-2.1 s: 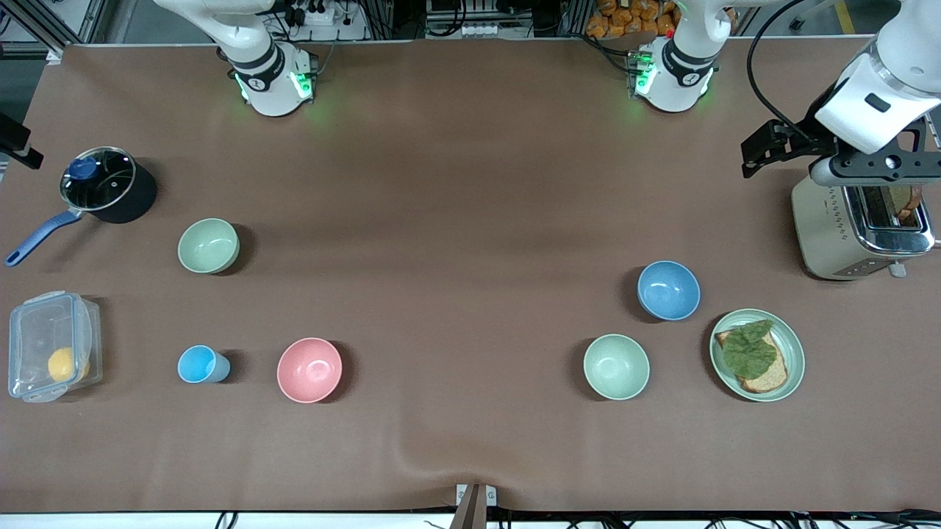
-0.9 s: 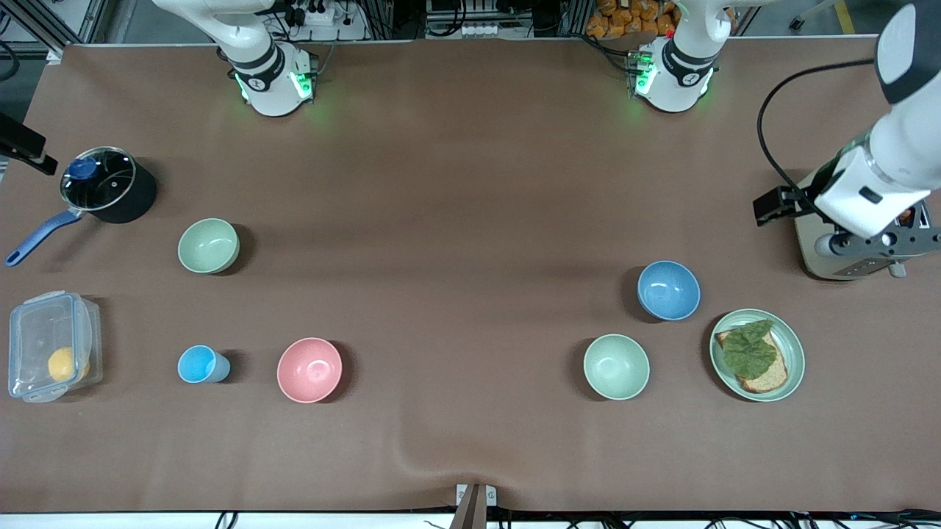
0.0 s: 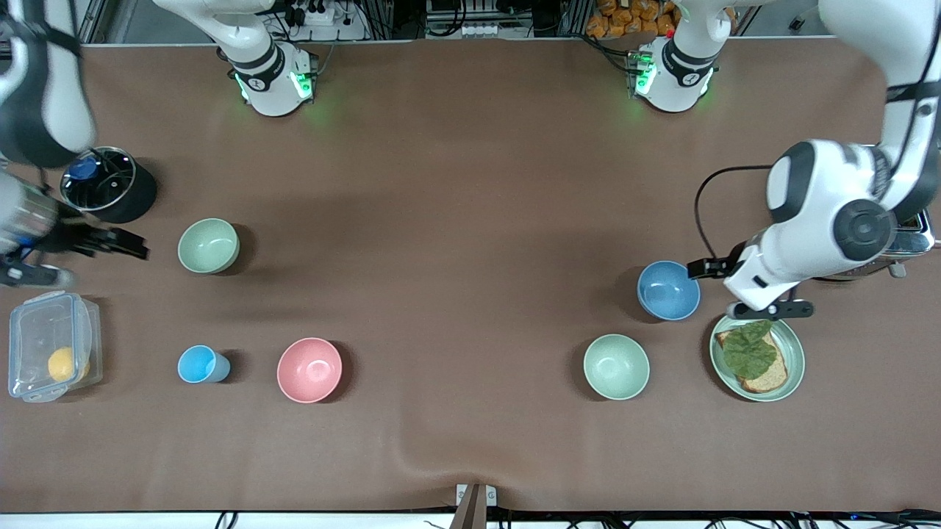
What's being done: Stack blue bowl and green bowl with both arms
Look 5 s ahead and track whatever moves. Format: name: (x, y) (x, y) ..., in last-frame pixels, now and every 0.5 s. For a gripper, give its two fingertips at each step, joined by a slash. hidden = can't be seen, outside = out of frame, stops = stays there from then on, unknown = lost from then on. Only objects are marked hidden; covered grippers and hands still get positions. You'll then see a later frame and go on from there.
green bowl: (209, 245) (209, 245) (209, 245) (218, 247) (260, 250) (383, 247) (456, 241) stops
blue bowl: (669, 291) (669, 291) (669, 291) (667, 293) (668, 299) (682, 310) (650, 310) (594, 293) (549, 272) (515, 255) (482, 239)
robot's left gripper: (694, 275)/(739, 273) (686, 292)/(726, 289) (671, 298)/(708, 295) (672, 300)/(698, 298) (688, 305)/(691, 304) (706, 308)/(708, 308) (672, 306)/(675, 305) (616, 289)/(619, 288) (573, 266)/(575, 266) (518, 238)/(521, 237) (485, 219)/(488, 219)
robot's right gripper: (94, 252)/(143, 254) (137, 265)/(178, 262) (167, 263)/(197, 259) (193, 258)/(196, 258) (223, 253)/(224, 253) (352, 238)/(354, 239) (433, 229)/(434, 229) (435, 231)/(441, 235) (401, 221)/(422, 247) (406, 242)/(415, 276) (425, 242)/(431, 275)

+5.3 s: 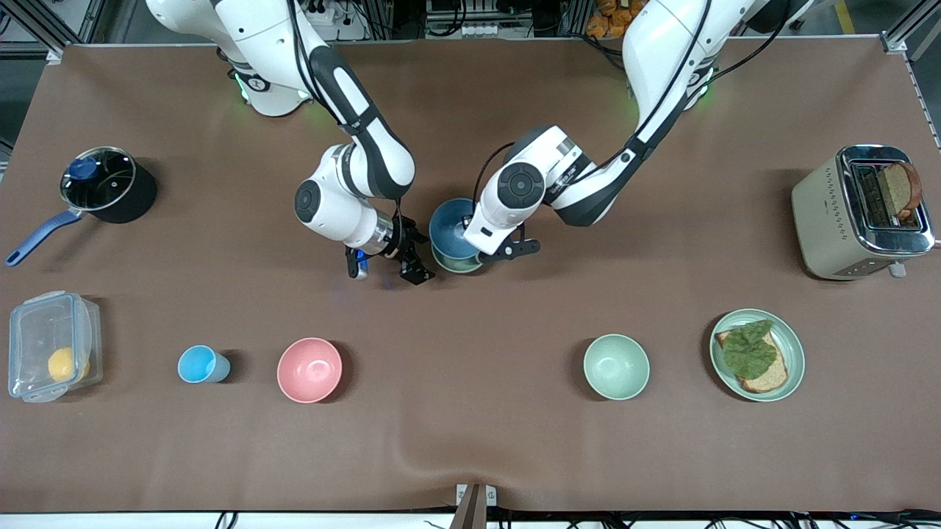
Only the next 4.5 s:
robot's left gripper: (484, 225)/(487, 224) (482, 230)/(486, 229) (473, 245)/(503, 238) (539, 295)/(579, 278) (617, 285)/(665, 268) (715, 240)/(770, 226) (776, 203)/(836, 195) (780, 195)/(843, 192) (787, 190)/(853, 194) (785, 189)/(850, 194)
robot's right gripper: (426, 242)/(432, 275) (425, 241)/(434, 273) (421, 239)/(431, 271) (351, 232)/(369, 263) (228, 210)/(260, 239) (160, 208)/(199, 234) (76, 175)/(124, 195) (15, 167)/(70, 180) (29, 173)/(85, 183) (19, 172)/(76, 184)

